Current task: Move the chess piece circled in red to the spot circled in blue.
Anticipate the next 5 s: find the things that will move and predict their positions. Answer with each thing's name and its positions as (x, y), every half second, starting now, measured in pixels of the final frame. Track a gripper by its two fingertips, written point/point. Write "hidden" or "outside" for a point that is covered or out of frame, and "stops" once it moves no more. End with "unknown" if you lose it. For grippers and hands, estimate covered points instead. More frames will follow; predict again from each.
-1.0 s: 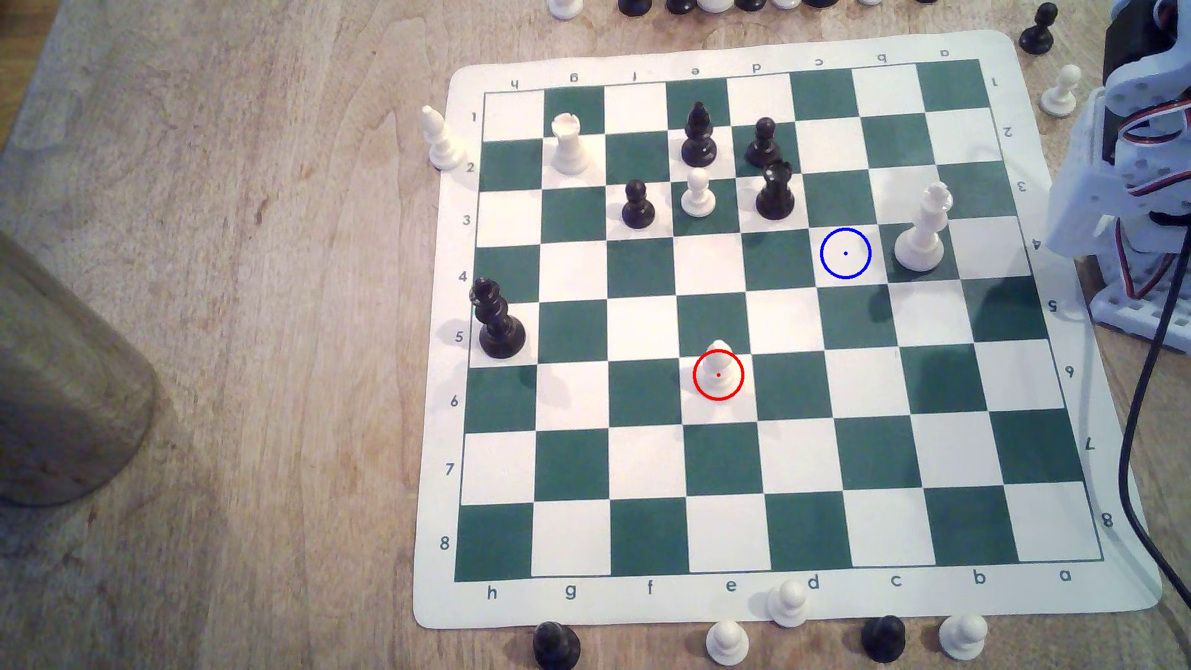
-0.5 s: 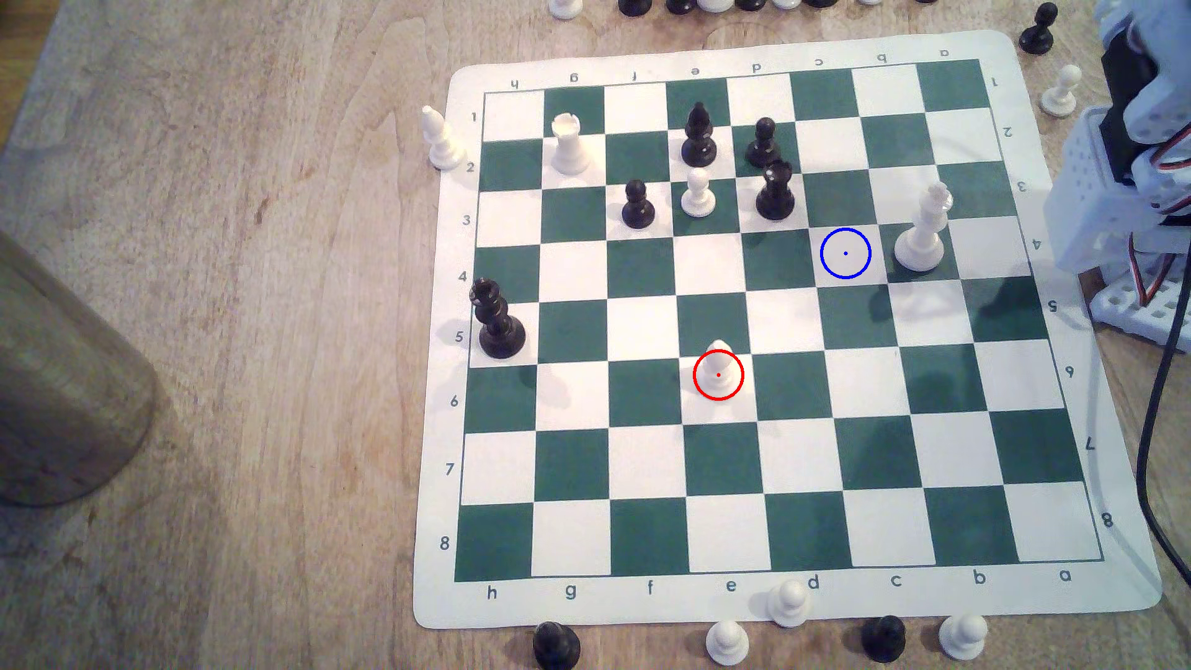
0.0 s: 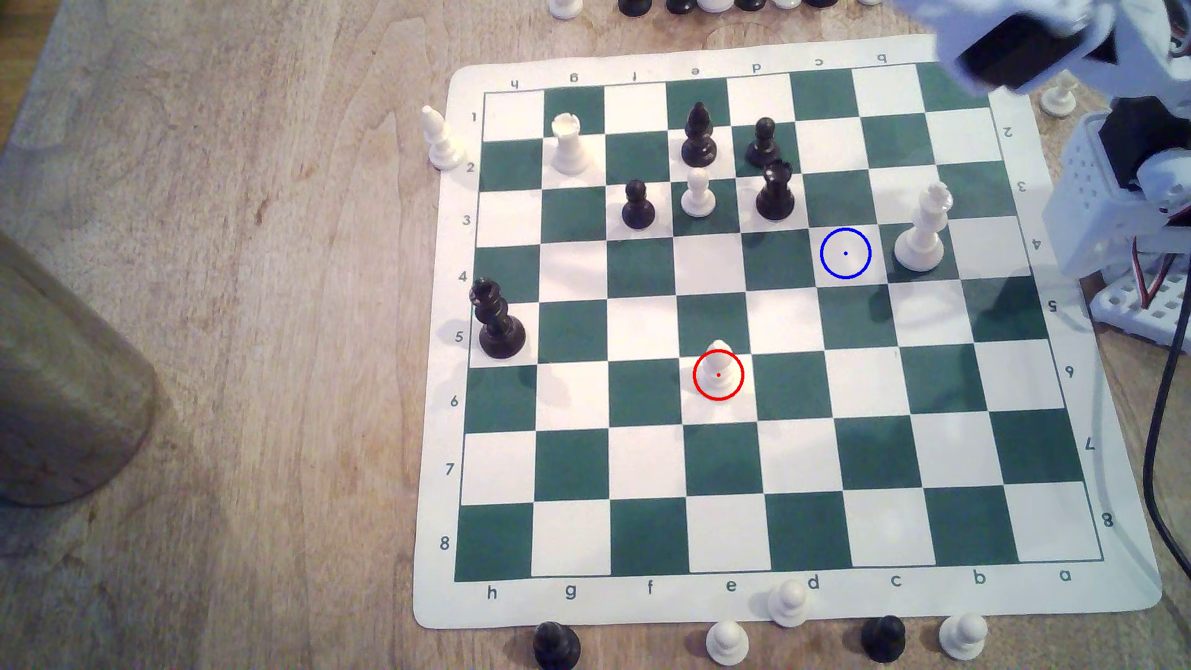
white bishop: (718, 370) (718, 370) (718, 370) (718, 370) (718, 370) (718, 370) (718, 370) (718, 370) (718, 370) (734, 333) (785, 223)
gripper: outside (838, 49)/(839, 50) (854, 248)/(874, 276) (802, 303)/(829, 343) (757, 330)/(774, 362) (729, 365)/(746, 398) (704, 350)/(718, 384) (694, 360)/(706, 388) (698, 363)/(706, 381) (701, 319)/(706, 332) (783, 202)/(787, 215)

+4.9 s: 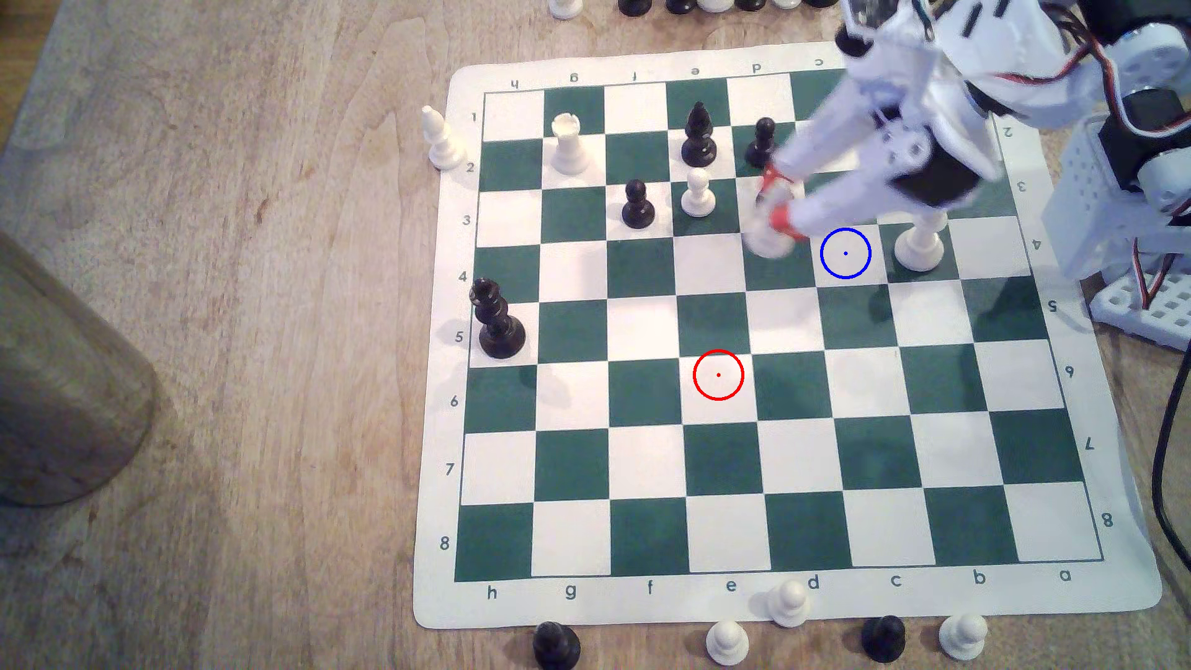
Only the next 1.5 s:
white bishop: (772, 222) (837, 228) (846, 241) (845, 242)
gripper: (759, 196)/(762, 209) (839, 203)/(842, 216) (834, 222)/(837, 235) (823, 221)/(825, 233)

